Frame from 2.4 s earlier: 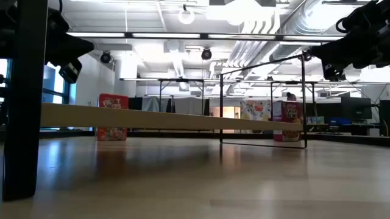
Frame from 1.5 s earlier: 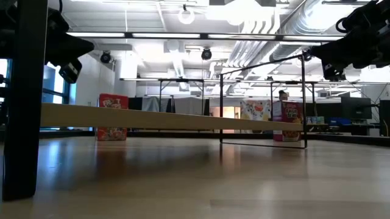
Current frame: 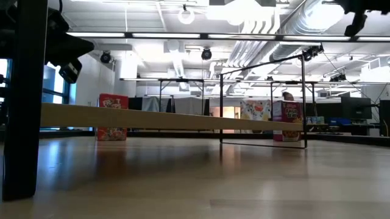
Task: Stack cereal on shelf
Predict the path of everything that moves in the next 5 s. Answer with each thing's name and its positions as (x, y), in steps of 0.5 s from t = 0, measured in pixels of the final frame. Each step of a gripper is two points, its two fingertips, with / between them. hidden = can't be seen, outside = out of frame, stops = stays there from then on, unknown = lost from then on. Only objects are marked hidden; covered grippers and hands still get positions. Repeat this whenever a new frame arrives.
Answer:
robot's right gripper: outside (304, 9)/(315, 17) (280, 71)/(298, 73) (278, 92)/(296, 94) (278, 101)/(295, 103) (277, 100)/(294, 103) (278, 96)/(294, 99) (278, 96)/(293, 100) (275, 105)/(290, 108) (274, 104)/(289, 107) (272, 102)/(287, 106)

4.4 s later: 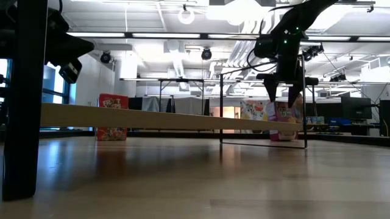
purple Raisin Bran cereal box: (282, 122) (283, 121) (283, 121) (284, 121) (286, 101) (286, 72) (268, 1) (260, 41) (258, 78) (261, 86) (263, 86)
robot's right gripper: (274, 104)/(289, 108) (272, 103)/(287, 107) (276, 109)/(291, 112) (277, 111)/(293, 113) (289, 104)/(297, 104) outside/(269, 4) outside (259, 38)/(252, 41) (257, 71)/(249, 73) (267, 71)/(248, 74) (273, 47)/(251, 53)

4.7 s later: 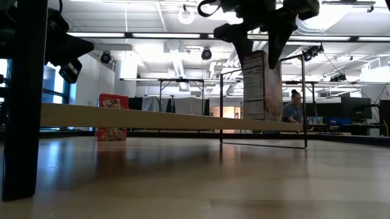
robot's left gripper: (93, 47)/(93, 46) (93, 47)/(93, 46) (93, 47)/(93, 46) (93, 47)/(93, 46) (94, 31)/(94, 31) outside outside (109, 5)/outside outside outside outside
robot's right gripper: (270, 67)/(248, 71) (273, 15)/(252, 27) outside outside outside outside outside outside outside outside outside

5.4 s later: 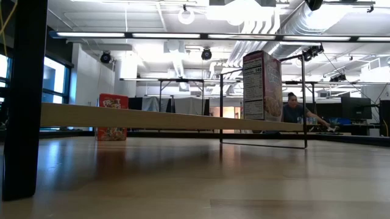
purple Raisin Bran cereal box: hidden hidden hidden hidden hidden hidden (0, 136) (0, 136) (1, 137) (6, 137) (9, 136)
robot's left gripper: outside outside outside outside outside outside outside outside outside outside (18, 60)/(18, 60)
robot's right gripper: outside outside outside outside outside outside stops

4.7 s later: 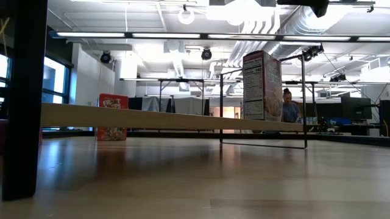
purple Raisin Bran cereal box: (9, 136) (9, 136) (9, 136) (9, 136) (21, 137) (94, 134) (114, 134) (114, 134) (110, 134) (107, 134) (118, 134)
robot's left gripper: outside (27, 64)/(27, 64) (30, 95)/(30, 95) (0, 110)/(0, 110) (30, 128)/(30, 128) (119, 117)/(119, 117) (120, 74)/(120, 74) (100, 99)/(100, 99) (101, 121)/(101, 121) (89, 123)/(89, 123) (109, 121)/(109, 121)
robot's right gripper: outside/(277, 1) outside outside/(279, 4) outside/(279, 5) outside/(280, 6) outside/(279, 8) outside (163, 15)/(164, 17) (168, 39)/(168, 39) (190, 50)/(190, 50) (164, 61)/(164, 61)

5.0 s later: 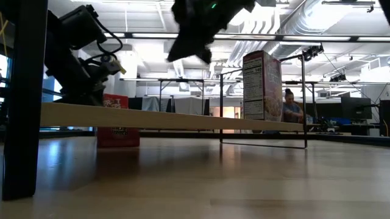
robot's left gripper: (109, 121)/(109, 121) (111, 121)/(111, 121) (112, 119)/(112, 119) (117, 116)/(117, 116) (115, 118)/(115, 118) (105, 124)/(105, 124) (108, 113)/(108, 113) (106, 124)/(106, 124) (105, 132)/(105, 132) (108, 130)/(108, 130) (111, 129)/(111, 129)
robot's right gripper: (164, 61)/(164, 61) (138, 101)/(138, 101) (127, 109)/(127, 109) (127, 120)/(127, 120) (130, 126)/(130, 126) (122, 113)/(123, 113) (123, 120)/(123, 120) (120, 119)/(120, 119) (127, 127)/(127, 127) (133, 129)/(133, 129) (138, 125)/(138, 125)

